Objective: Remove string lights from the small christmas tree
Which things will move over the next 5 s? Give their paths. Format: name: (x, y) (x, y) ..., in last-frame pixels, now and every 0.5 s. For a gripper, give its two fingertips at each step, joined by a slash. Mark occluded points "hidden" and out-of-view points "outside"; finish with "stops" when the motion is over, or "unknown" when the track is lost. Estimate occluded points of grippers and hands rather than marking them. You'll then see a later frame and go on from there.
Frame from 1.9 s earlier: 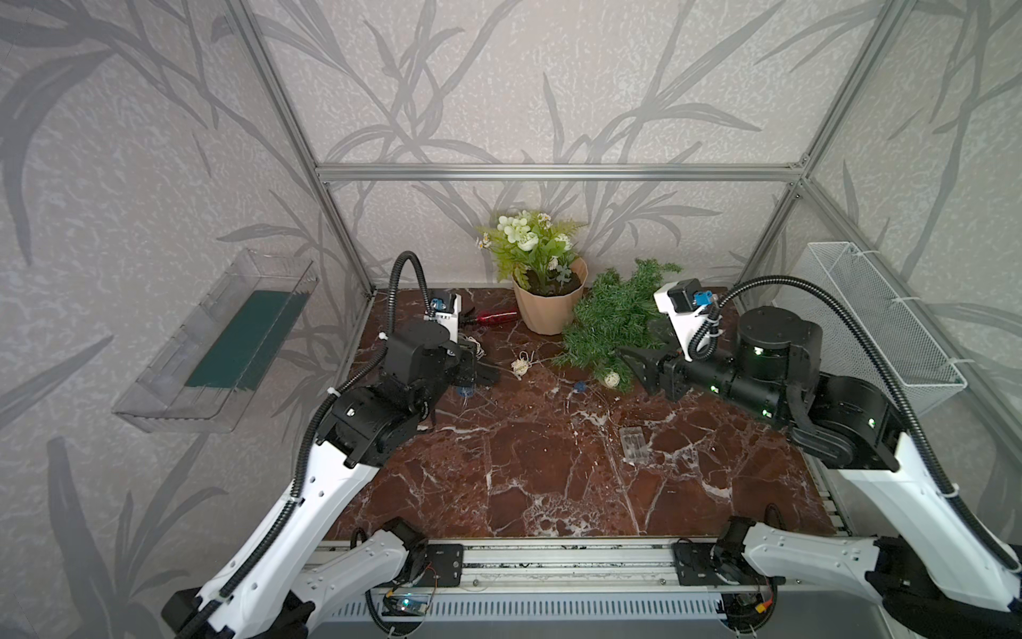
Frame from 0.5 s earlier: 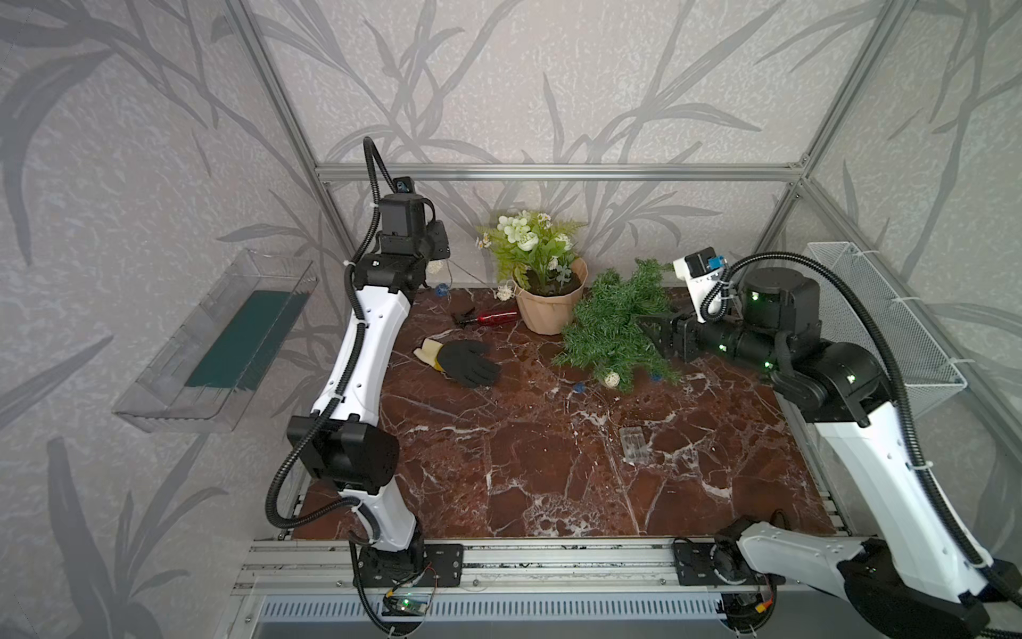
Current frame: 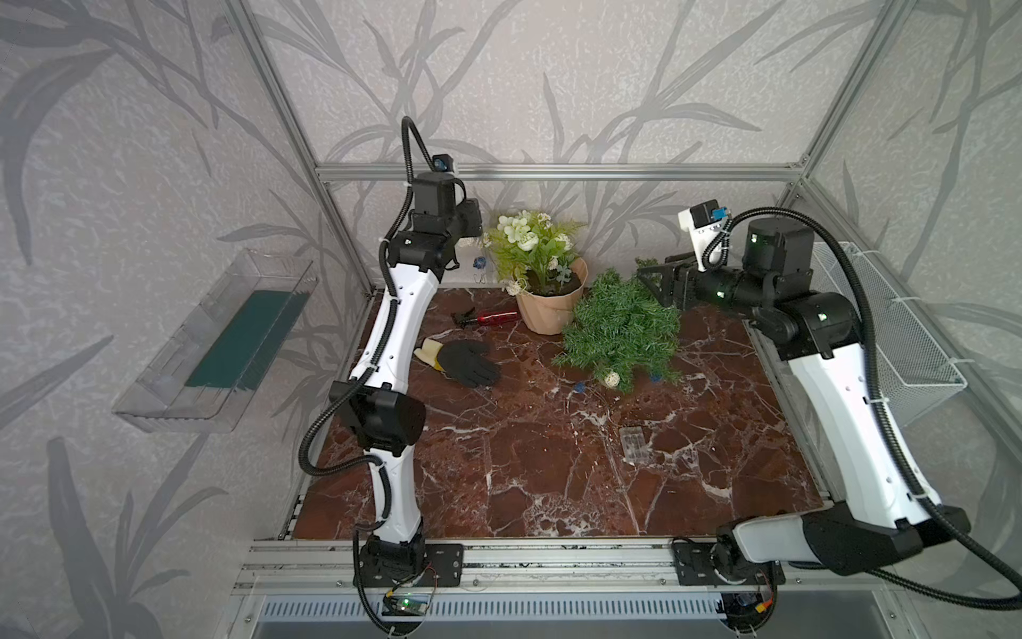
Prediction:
string lights with rattan balls: (521, 300) (556, 291) (572, 292) (584, 294) (584, 296) (586, 296) (588, 296) (631, 288) (661, 290) (680, 296) (683, 306)
left gripper: (477, 217)/(477, 225) (530, 190)/(530, 196) (569, 188)/(569, 195) (586, 185)/(586, 191) (586, 187)/(586, 194) (589, 188)/(590, 196) (591, 187)/(592, 201) (589, 194)/(582, 227) (568, 246)/(564, 277) (552, 286)/(549, 315) (548, 301)/(542, 331)
right gripper: (636, 272)/(656, 300) (623, 225)/(648, 252) (590, 223)/(618, 247) (569, 239)/(597, 260) (573, 238)/(600, 261) (579, 217)/(596, 243) (583, 219)/(588, 230) (649, 189)/(652, 196) (698, 201)/(697, 210) (725, 216)/(722, 226) (720, 229)/(719, 239)

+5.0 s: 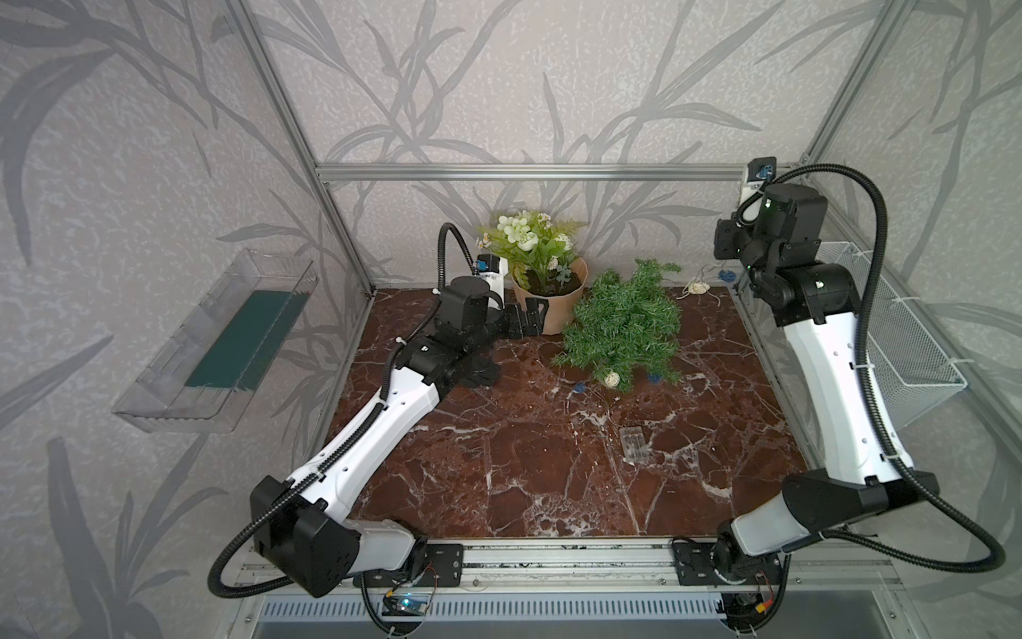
string lights with rattan balls: (683, 307) (674, 272) (712, 251) (777, 272) (780, 326) (746, 371) (694, 411) (683, 426) (667, 432) (658, 433) (658, 431)
left gripper: (548, 302)/(541, 332) (557, 310)/(549, 339) (570, 296)/(560, 328) (583, 308)/(571, 340) (576, 323)/(564, 358) (577, 355)/(562, 391) (575, 389)/(558, 427) (568, 397)/(554, 433) (559, 404)/(546, 439) stops
right gripper: (720, 230)/(719, 240) (719, 137)/(723, 141) (817, 78)/(822, 81) (934, 54)/(942, 55) (930, 140)/(938, 141) (857, 255)/(864, 257) (752, 380)/(757, 385) (713, 404)/(716, 416) (686, 410)/(684, 435) (656, 395)/(653, 419) (663, 391)/(659, 414)

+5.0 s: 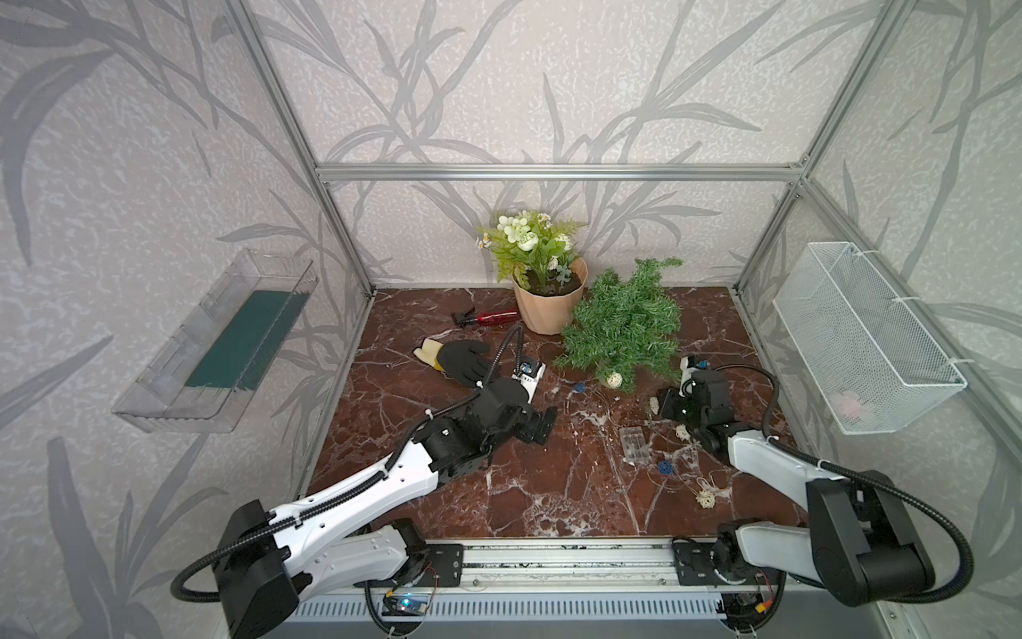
left gripper: (557, 409)/(545, 444) (557, 411)/(545, 444) (547, 384)/(539, 416) (534, 353)/(533, 382) (531, 345)/(531, 371) stops
right gripper: (663, 391)/(659, 414) (663, 385)/(663, 410) (653, 387)/(656, 411) (646, 391)/(649, 413) (649, 387)/(651, 411) (648, 384)/(650, 409) (651, 381)/(654, 405) (645, 401)/(650, 418) (641, 396)/(644, 414) (648, 389)/(650, 407) (667, 387)/(669, 404)

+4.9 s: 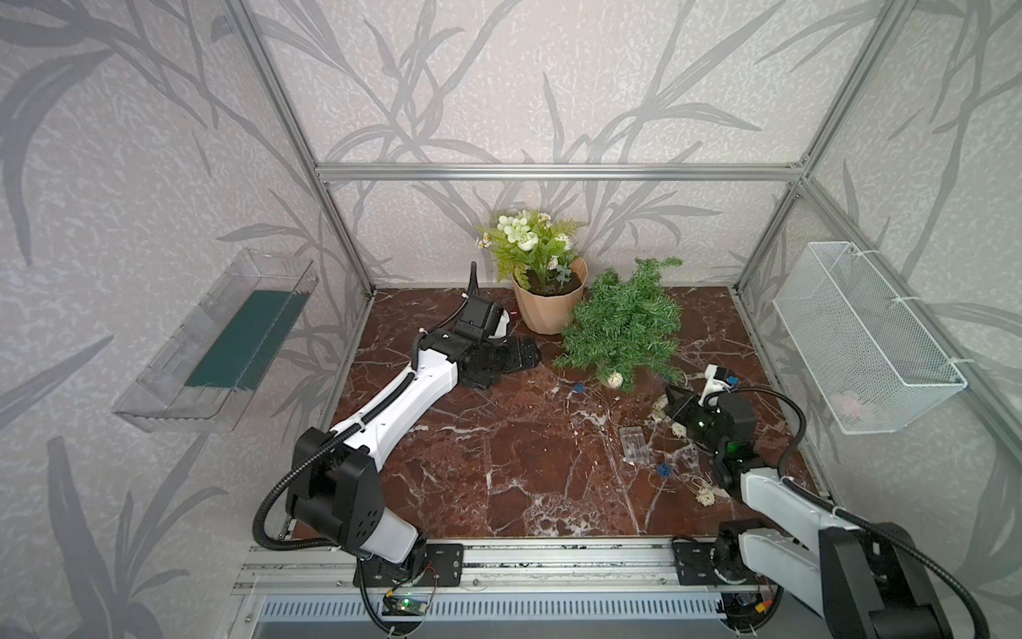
string lights with rattan balls: (658, 430) (664, 431) (662, 424) (659, 427) (630, 441) (575, 448) (569, 456) (531, 446) (508, 410) (503, 438) (528, 450)
clear battery box: (634, 446) (634, 446) (634, 446) (634, 446) (634, 446) (634, 446) (634, 446) (631, 447) (618, 447) (583, 449) (584, 450)
left gripper: (533, 340)/(537, 366) (534, 339)/(538, 365) (536, 335)/(538, 362) (538, 327)/(537, 357) (539, 316)/(539, 345) (524, 310)/(524, 342) (502, 309)/(504, 339) (493, 311)/(493, 340) (463, 317)/(467, 346) (451, 323)/(459, 350) (464, 327)/(470, 359)
right gripper: (664, 387)/(666, 404) (676, 385)/(680, 399) (679, 372)/(683, 383) (681, 396)/(684, 405) (617, 415)/(621, 423) (575, 418)/(578, 424) (547, 425)/(552, 431) (492, 401)/(499, 407) (479, 367)/(490, 374) (506, 407)/(525, 421) (569, 425)/(590, 450)

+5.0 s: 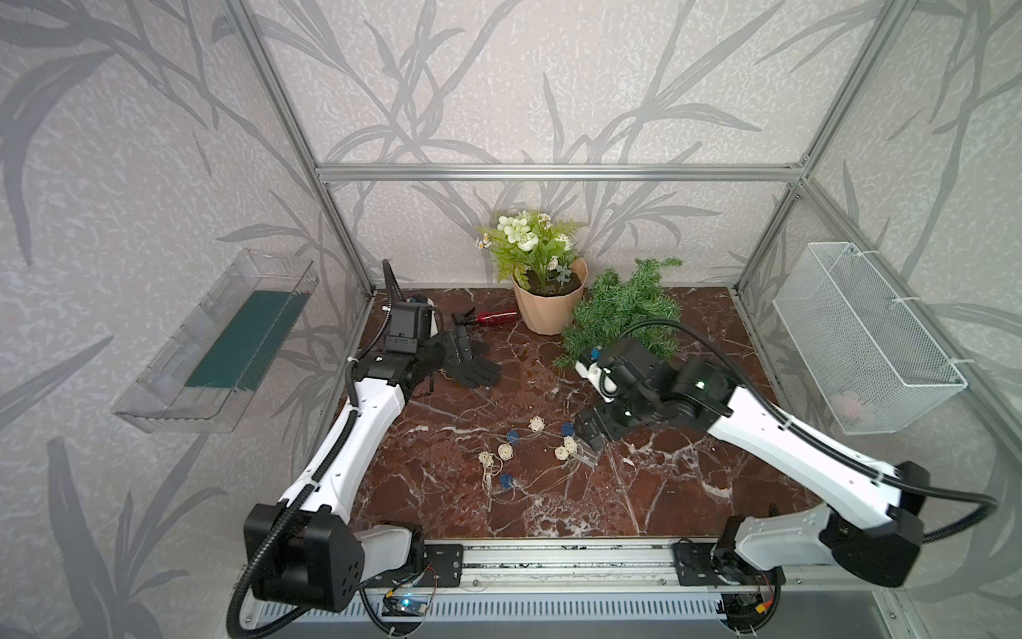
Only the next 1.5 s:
left gripper: (465, 327)/(471, 359) (459, 370)/(464, 399) (448, 388)/(453, 412) (450, 383)/(452, 406)
right gripper: (573, 427)/(594, 452) (641, 419)/(646, 449) (671, 403)/(671, 429) (652, 387)/(652, 409)

